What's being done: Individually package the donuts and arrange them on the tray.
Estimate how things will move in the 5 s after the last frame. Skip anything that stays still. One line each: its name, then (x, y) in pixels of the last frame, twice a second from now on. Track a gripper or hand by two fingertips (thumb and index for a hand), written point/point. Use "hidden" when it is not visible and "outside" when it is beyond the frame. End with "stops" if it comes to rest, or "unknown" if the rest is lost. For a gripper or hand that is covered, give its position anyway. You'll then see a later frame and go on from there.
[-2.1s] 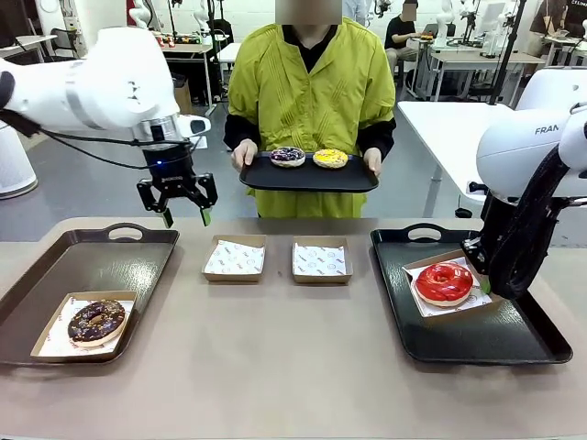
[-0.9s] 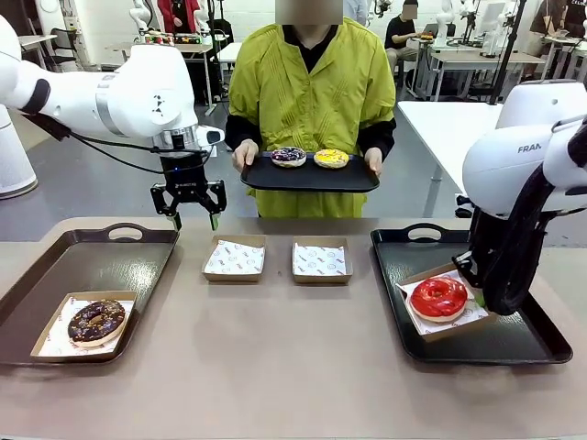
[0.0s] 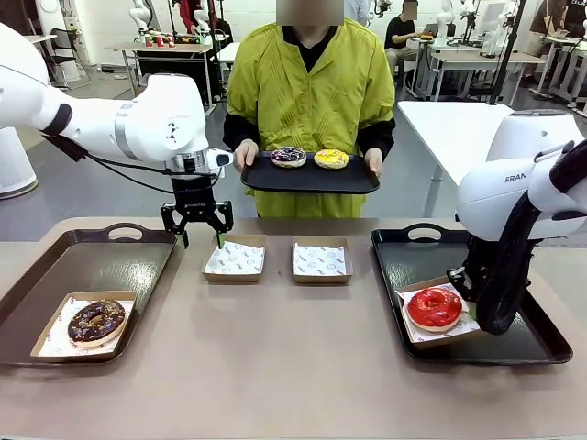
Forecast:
white-drizzled chocolate donut: (289, 157) (287, 157) (287, 158) (288, 159) (289, 159) (289, 158) (287, 156) (285, 154) (284, 152) (281, 146) (278, 136)
paper-lined cardboard box: (236, 258) (236, 258) (236, 258) (236, 258) (235, 258) (234, 258) (235, 253) (243, 231) (250, 209) (255, 196) (256, 197)
hand on the left: (249, 165)/(242, 171) (247, 165)/(241, 172) (247, 166)/(241, 173) (249, 167)/(242, 173) (249, 167)/(242, 173) (248, 166)/(242, 173) (251, 163)/(245, 169) (267, 157)/(265, 162) (282, 150)/(286, 155) (291, 144)/(300, 148) (290, 137)/(301, 141)
robot's left gripper: (220, 247)/(188, 247) (220, 251)/(188, 250) (223, 254)/(191, 255) (212, 259)/(206, 259) (214, 258)/(203, 258) (209, 258)/(209, 258) (208, 257)/(208, 257) (210, 215)/(209, 215) (222, 186)/(221, 186) (227, 189)/(227, 189) (228, 189)/(227, 189)
robot's right gripper: (477, 316)/(476, 316) (477, 319)/(476, 319) (477, 320)/(476, 320) (487, 318)/(468, 316) (494, 318)/(462, 316) (505, 314)/(455, 311) (504, 311)/(454, 307) (531, 275)/(499, 247) outside outside outside

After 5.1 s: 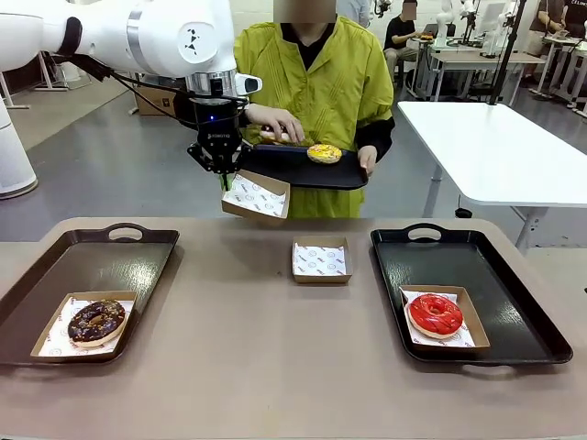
white-drizzled chocolate donut: (277, 134) (267, 178) (260, 200) (262, 199) (262, 199) (220, 183) (157, 203) (127, 225) (129, 227) (125, 230) (102, 240)
yellow glazed donut: (325, 153) (326, 154) (325, 154) (319, 157) (310, 159) (309, 160) (315, 159) (319, 157) stops
paper-lined cardboard box: (256, 197) (256, 198) (256, 199) (256, 200) (256, 200) (214, 183) (149, 203) (116, 225) (118, 226) (114, 229) (92, 240)
flat black tray without handles: (302, 168) (305, 169) (304, 169) (297, 170) (287, 172) (287, 173) (292, 172) (297, 170) stops
hand on the left: (290, 136)/(302, 140) (281, 180)/(295, 188) (271, 190)/(283, 193) (238, 161)/(232, 169) (227, 162)/(221, 169) (225, 163)/(220, 170) (230, 165)/(223, 171) (236, 162)/(227, 170) stops
hand on the right: (364, 167)/(370, 175) (366, 166)/(371, 174) (364, 166)/(370, 174) (360, 169)/(365, 174) (350, 170)/(355, 176) (349, 170)/(355, 177) (355, 170)/(360, 176) (360, 168)/(366, 174) stops
robot's left gripper: (228, 189)/(227, 189) (228, 189)/(227, 189) (228, 189)/(227, 189) (228, 189)/(227, 189) (228, 189)/(227, 189) (193, 172)/(193, 172) (121, 190)/(121, 190) (84, 218)/(83, 218) (86, 220)/(86, 220) (86, 220)/(85, 220) (55, 235)/(55, 235)
robot's right gripper: outside outside outside outside outside (555, 248)/(541, 214) (467, 206)/(437, 182) (433, 214)/(400, 199) (433, 214)/(400, 199) (434, 216)/(400, 202) (406, 216)/(368, 211)

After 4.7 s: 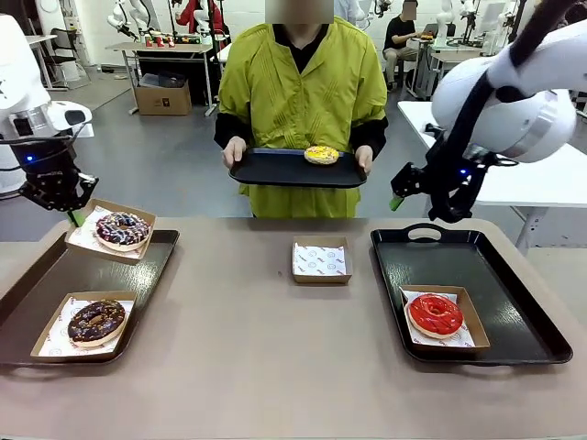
white-drizzled chocolate donut: (122, 231) (89, 247) (90, 247) (91, 247) (92, 249) (95, 250) (99, 251) (98, 255) stops
paper-lined cardboard box: (111, 231) (79, 247) (80, 247) (81, 247) (82, 249) (85, 250) (89, 251) (90, 257) stops
hand on the left: (238, 160)/(230, 168) (237, 159)/(229, 167) (235, 159)/(229, 167) (234, 159)/(228, 167) (235, 159)/(229, 166) (236, 158)/(229, 166) (236, 158)/(229, 165) (236, 158)/(229, 165) (235, 157)/(228, 164) (234, 156)/(227, 163) (235, 143)/(225, 152)
robot's left gripper: (78, 225)/(77, 225) (46, 240)/(46, 240) (48, 243)/(47, 243) (48, 243)/(47, 243) (49, 244)/(48, 244) (55, 238)/(54, 238) (60, 242)/(60, 242) (82, 235)/(39, 236) (81, 235)/(41, 236) (82, 233)/(38, 233) (83, 223)/(41, 230)
robot's right gripper: (428, 218)/(392, 209) (391, 220)/(354, 217) (366, 243)/(330, 241) (365, 243)/(329, 241) (365, 246)/(329, 244) (367, 254)/(331, 250) (367, 259)/(331, 255) (350, 265)/(345, 264) (353, 264)/(341, 263) (346, 264)/(345, 264) (345, 254)/(344, 254)

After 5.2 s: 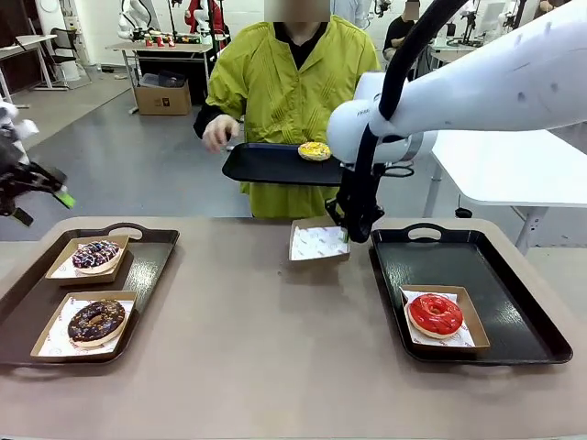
yellow glazed donut: (315, 151) (316, 151) (317, 157) (319, 169) (321, 181) (322, 188) (322, 188) (346, 183) (391, 188) (435, 194) (453, 197)
paper-lined cardboard box: (319, 241) (323, 209) (324, 191) (323, 190) (323, 190) (323, 190) (323, 190) (351, 184) (397, 189) (444, 193) (463, 196)
flat black tray without handles: (292, 165) (293, 166) (293, 172) (296, 173) (298, 174) (296, 175) (286, 175) (286, 175) (299, 174) (312, 172) (344, 162)
hand on the left: (236, 135)/(225, 145) (321, 140)/(328, 148) (322, 156)/(332, 161) (326, 166)/(337, 172) (330, 176)/(343, 183) (317, 177)/(327, 184) (239, 169)/(236, 175) (224, 168)/(218, 175) (238, 170)/(233, 178) (251, 171)/(247, 182) (295, 165)/(295, 176)
hand on the right: (356, 163)/(361, 170) (357, 164)/(362, 170) (358, 169)/(363, 175) (359, 169)/(365, 176) (361, 170)/(367, 176) (359, 170)/(365, 177) (350, 170)/(355, 176) (348, 167)/(353, 174) (359, 165)/(363, 170) (369, 162)/(373, 167) (389, 145)/(389, 151)
robot's left gripper: (70, 207)/(33, 224) outside outside stops
robot's right gripper: (347, 241)/(346, 241) (352, 210)/(351, 210) (354, 189)/(353, 189) (353, 188)/(353, 188) (353, 187)/(352, 187) (353, 187)/(352, 187) (353, 187)/(352, 187) (397, 169)/(396, 169) (481, 179)/(480, 178) (491, 196)/(490, 196) (491, 195)/(490, 195)

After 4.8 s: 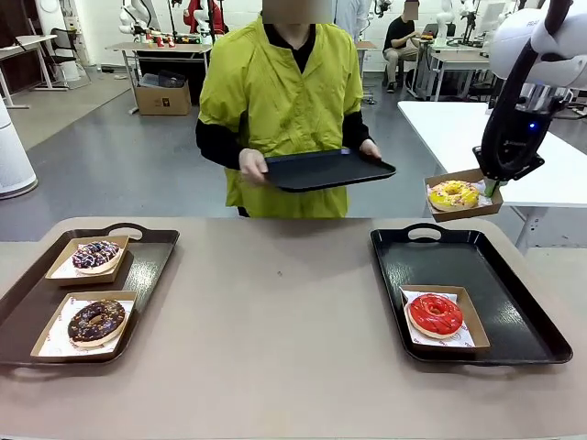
yellow glazed donut: (453, 195) (454, 199) (455, 233) (448, 251) (447, 255) stops
paper-lined cardboard box: (462, 195) (463, 198) (463, 231) (456, 250) (454, 255) stops
flat black tray without handles: (324, 170) (375, 150) (398, 135) (437, 136) (461, 144) (480, 154) (499, 163) stops
hand on the left: (265, 170)/(263, 182) (341, 156)/(342, 166) (393, 144)/(397, 153) (449, 148)/(447, 155) (476, 158)/(476, 166) (495, 168)/(499, 177) (514, 178)/(523, 188) stops
hand on the right: (378, 156)/(382, 161) (405, 130)/(400, 135) (409, 116)/(401, 120) (426, 111)/(421, 119) (443, 120)/(438, 128) (459, 131)/(453, 138) (475, 142)/(468, 148) stops
robot's right gripper: (491, 195)/(490, 195) (491, 196)/(490, 196) (492, 231)/(491, 231) (483, 250)/(482, 250) (494, 252)/(463, 249) (498, 249)/(460, 246) (510, 247)/(469, 244) (553, 240)/(513, 225) outside/(583, 205) outside outside

